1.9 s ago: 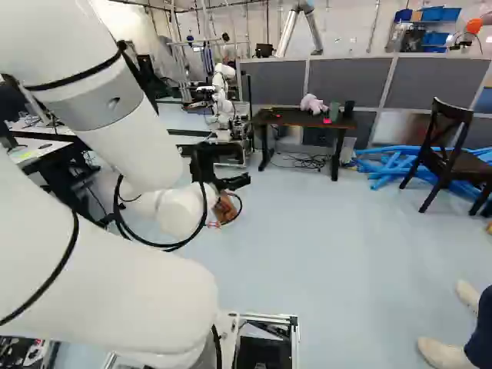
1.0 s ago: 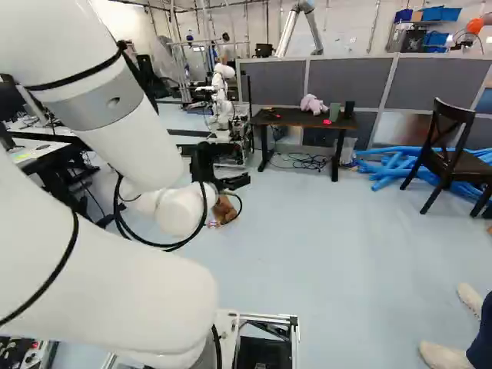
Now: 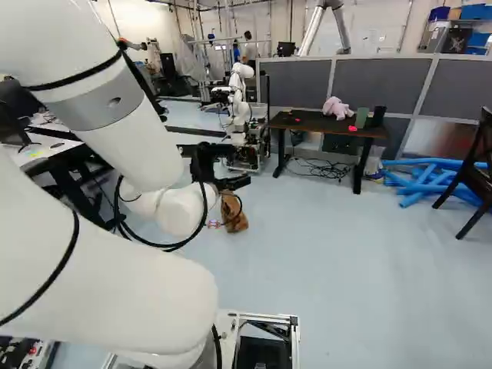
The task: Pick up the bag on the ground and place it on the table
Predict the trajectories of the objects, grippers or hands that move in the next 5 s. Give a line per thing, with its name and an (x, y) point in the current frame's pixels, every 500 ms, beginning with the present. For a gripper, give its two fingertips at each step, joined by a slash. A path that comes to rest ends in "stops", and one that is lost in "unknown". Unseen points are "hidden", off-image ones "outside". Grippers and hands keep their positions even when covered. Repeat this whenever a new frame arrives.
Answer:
brown paper bag: (233, 211) (230, 216) (232, 222) (237, 228) (244, 234) (251, 242) (253, 249) (254, 253) stops
black robot gripper: (248, 178)/(184, 182) (248, 178)/(184, 182) (248, 178)/(184, 182) (248, 178)/(184, 182) (248, 178)/(184, 182) (248, 178)/(184, 182) (248, 178)/(184, 182) (249, 177)/(186, 181) (250, 174)/(192, 178) (252, 174)/(198, 178) (254, 177)/(204, 181)

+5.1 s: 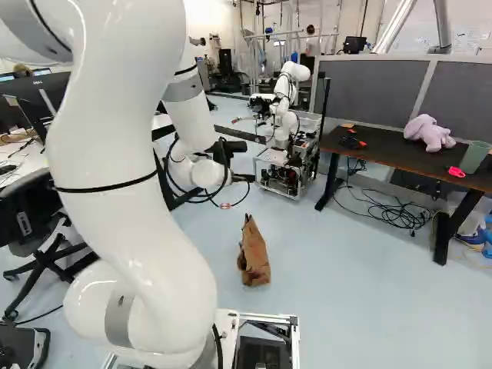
black robot gripper: (254, 178)/(204, 182) (253, 184)/(207, 188) (251, 194)/(208, 197) (252, 202)/(212, 205) (254, 208)/(216, 210) (256, 213)/(219, 216) (257, 218)/(222, 221) (258, 221)/(224, 223) (258, 225)/(226, 228) (259, 229)/(227, 233) (259, 233)/(228, 238)

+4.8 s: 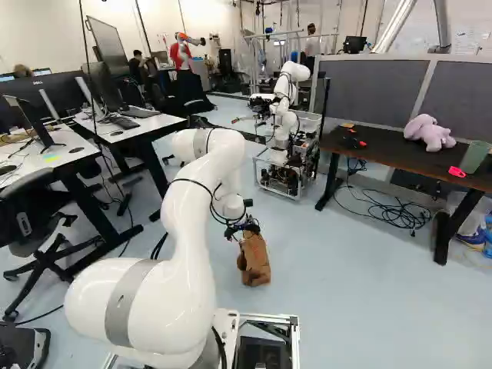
brown paper bag: (254, 253) (254, 253) (254, 253) (253, 254) (251, 255) (247, 255) (241, 255) (241, 254) (241, 252) (241, 250) (240, 247)
black robot gripper: (259, 231)/(228, 236) (259, 236)/(229, 240) (259, 239)/(230, 244) (254, 241)/(236, 247) (248, 244)/(241, 248) (245, 244)/(242, 247) (244, 241)/(241, 244) (243, 237)/(241, 240) (242, 234)/(240, 237) (242, 231)/(239, 234) (241, 228)/(239, 231)

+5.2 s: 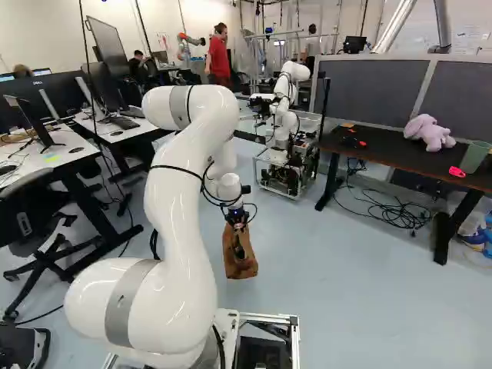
brown paper bag: (240, 246) (239, 244) (237, 241) (233, 244) (231, 243) (227, 241) (226, 235) (222, 233) (222, 231) (222, 227) (221, 221)
black robot gripper: (241, 227)/(238, 230) (240, 224)/(237, 228) (240, 224)/(237, 227) (238, 225)/(235, 228) (235, 224)/(232, 228) (232, 222)/(229, 225) (230, 218)/(227, 221) (227, 215)/(224, 218) (226, 212)/(223, 216) (226, 208)/(223, 211) (227, 202)/(224, 205)

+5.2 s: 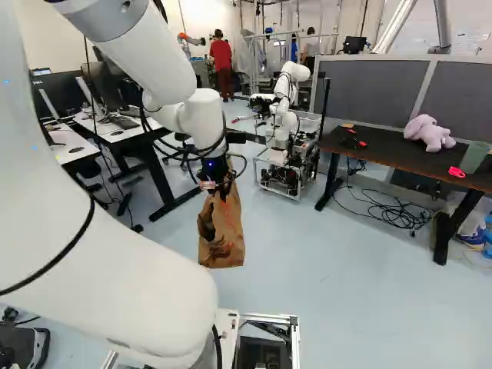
brown paper bag: (221, 218) (219, 211) (217, 205) (214, 199) (212, 194) stops
black robot gripper: (227, 199)/(224, 202) (224, 190)/(221, 193) (222, 181)/(219, 184) (219, 173)/(216, 176) (217, 166)/(214, 169) stops

